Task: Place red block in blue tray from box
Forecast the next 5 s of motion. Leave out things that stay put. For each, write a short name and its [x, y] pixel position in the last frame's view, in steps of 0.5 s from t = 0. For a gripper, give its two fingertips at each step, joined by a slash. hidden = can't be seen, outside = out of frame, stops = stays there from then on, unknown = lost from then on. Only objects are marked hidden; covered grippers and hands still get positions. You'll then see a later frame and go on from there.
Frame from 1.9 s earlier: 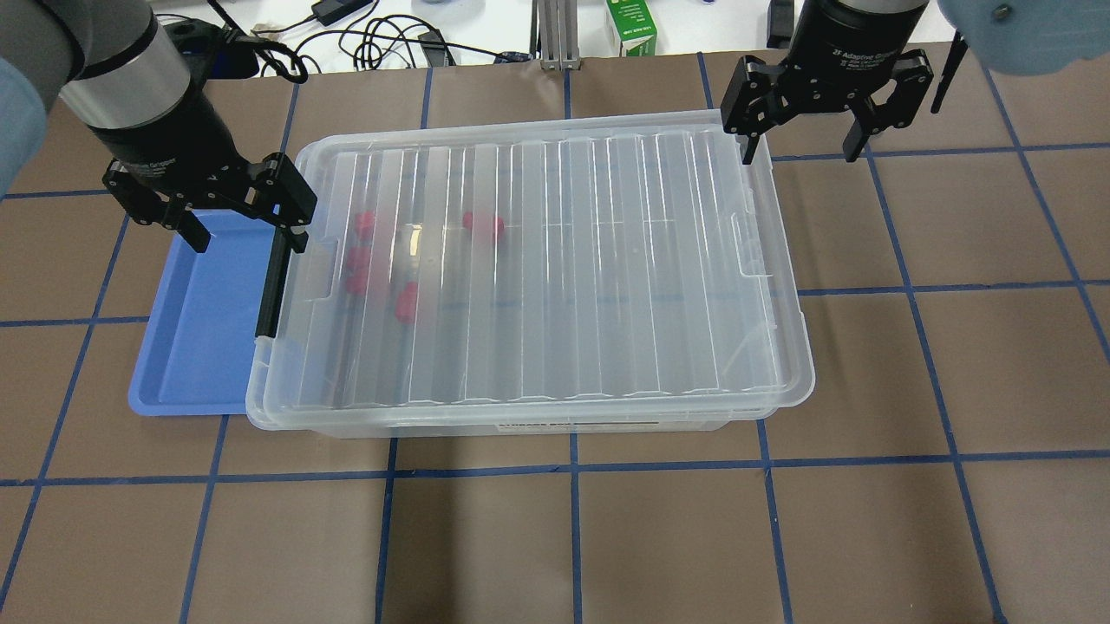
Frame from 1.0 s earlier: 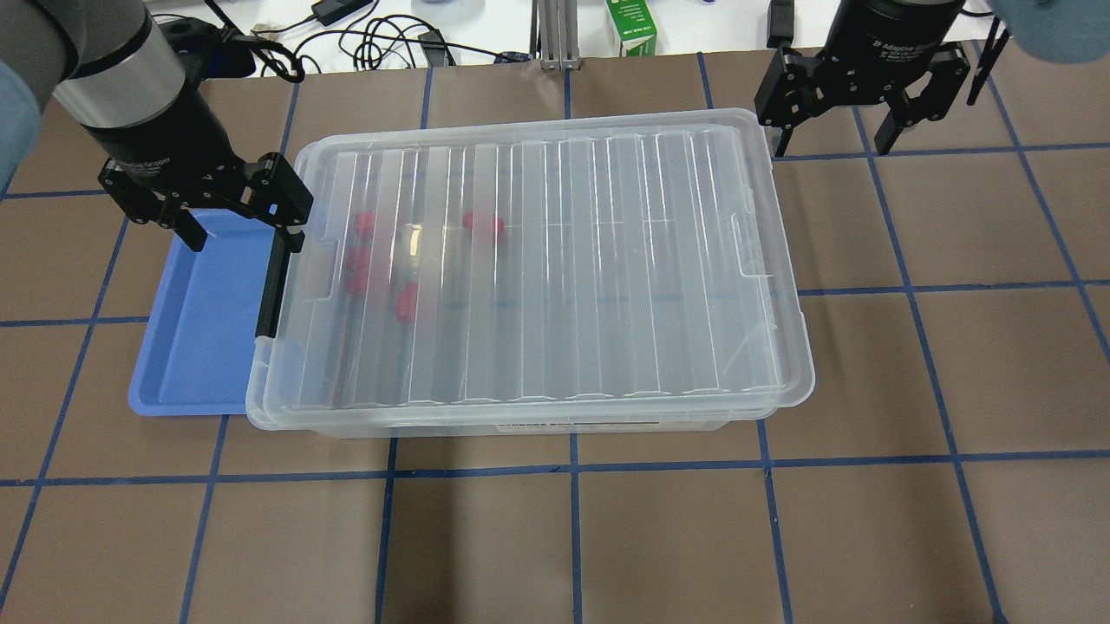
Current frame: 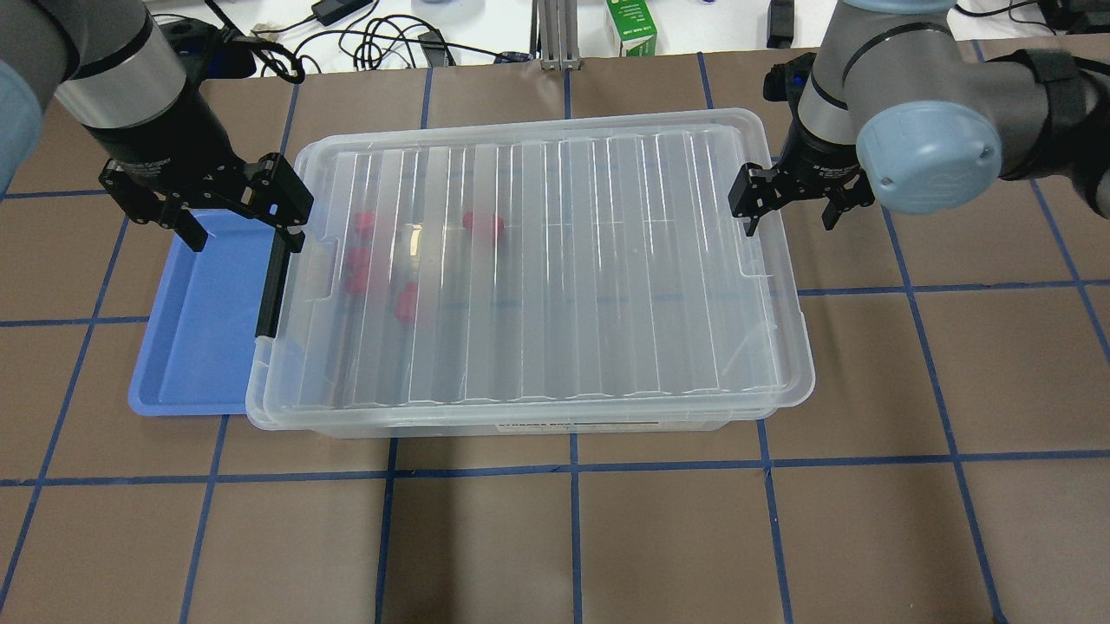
clear plastic lid: [534, 269] [561, 267] [583, 266] [615, 264] [651, 263] [687, 262] [715, 263] [734, 265] stops
robot's left gripper: [208, 245]/[297, 246] [209, 245]/[298, 245] [215, 243]/[303, 242] [226, 242]/[313, 239] [220, 240]/[307, 237] [221, 243]/[309, 240] [232, 236]/[317, 232] [263, 245]/[325, 243] [296, 266]/[349, 265] [331, 283]/[380, 284] [359, 289]/[404, 292]
robot's right gripper: [752, 227]/[824, 223] [786, 223]/[858, 219] [809, 224]/[881, 218] [840, 222]/[911, 214] [876, 221]/[947, 211] [908, 223]/[979, 210] [937, 227]/[1008, 212] [958, 229]/[1029, 213] [966, 225]/[1039, 209] [1001, 186]/[1084, 172] [1008, 161]/[1108, 152]

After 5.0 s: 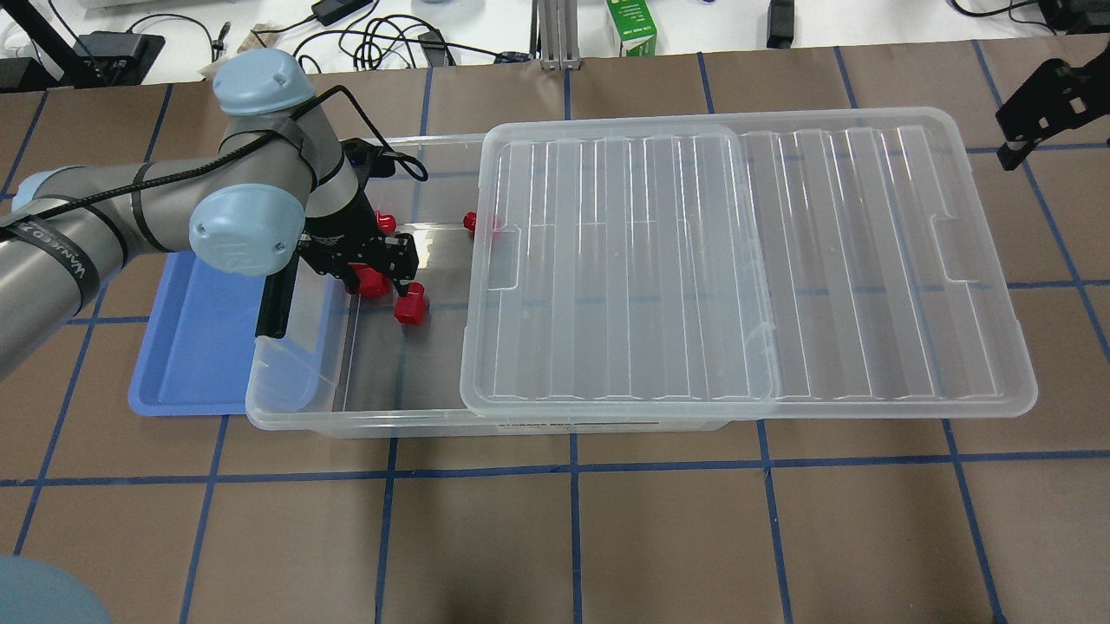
red block: [409, 303] [409, 303] [409, 303] [407, 302] [398, 285] [359, 233] [305, 226] [246, 239] [188, 252] [203, 270] [223, 289]
robot's left gripper: [359, 290]/[404, 292] [380, 309]/[422, 310] [387, 317]/[428, 318] [399, 316]/[423, 317] [398, 301]/[420, 301] [362, 248]/[387, 248] [262, 202]/[290, 200] [146, 225]/[172, 225] [177, 262]/[199, 263] [209, 290]/[229, 289] [222, 303]/[242, 302]
robot's right gripper: [1007, 161]/[1108, 152] [891, 160]/[993, 159] [808, 176]/[904, 178] [792, 171]/[884, 163] [778, 165]/[868, 159] [778, 162]/[868, 157] [783, 162]/[873, 156] [914, 146]/[1003, 138] [1006, 181]/[1084, 171] [1003, 208]/[1077, 196] [986, 233]/[1059, 224]

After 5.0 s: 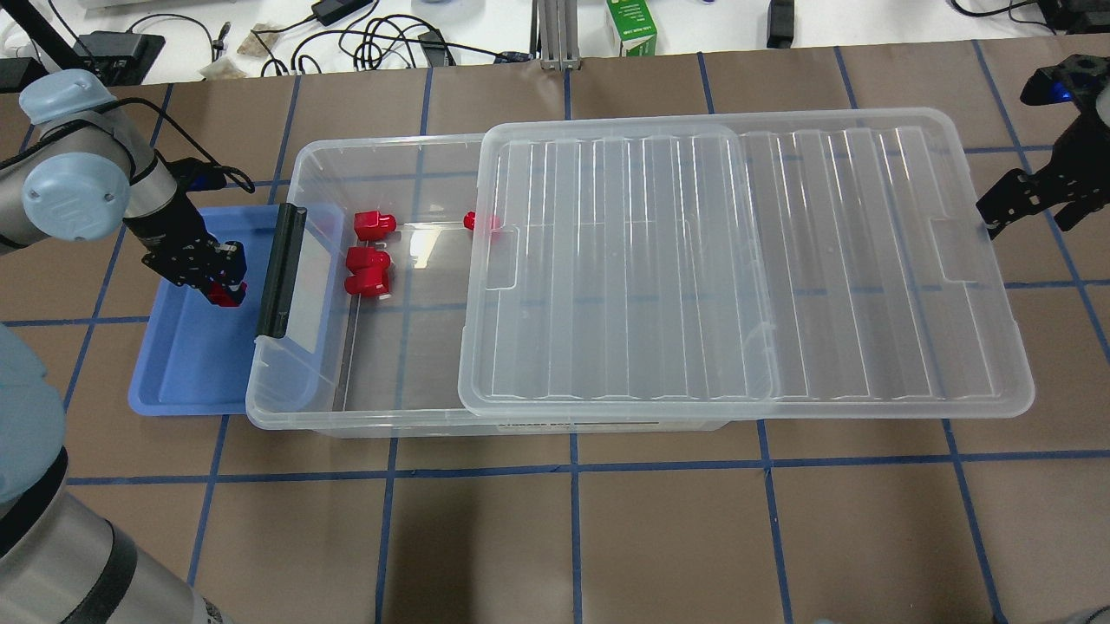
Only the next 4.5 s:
clear plastic lid: [739, 265] [683, 266] [628, 267] [572, 269] [539, 269] stops
robot's left gripper: [222, 303]/[243, 302] [230, 310]/[250, 310] [233, 311]/[255, 310] [206, 298]/[260, 296] [177, 274]/[235, 274] [153, 217]/[222, 217] [215, 196]/[297, 195] [230, 213]/[319, 213] [222, 219]/[312, 219] [221, 223]/[311, 225]
robot's right gripper: [986, 234]/[1059, 224] [954, 232]/[1027, 224] [878, 223]/[952, 220] [819, 223]/[893, 218] [789, 221]/[861, 214] [819, 180]/[897, 172] [850, 152]/[942, 144] [781, 160]/[875, 153] [757, 173]/[851, 167] [757, 181]/[851, 175]

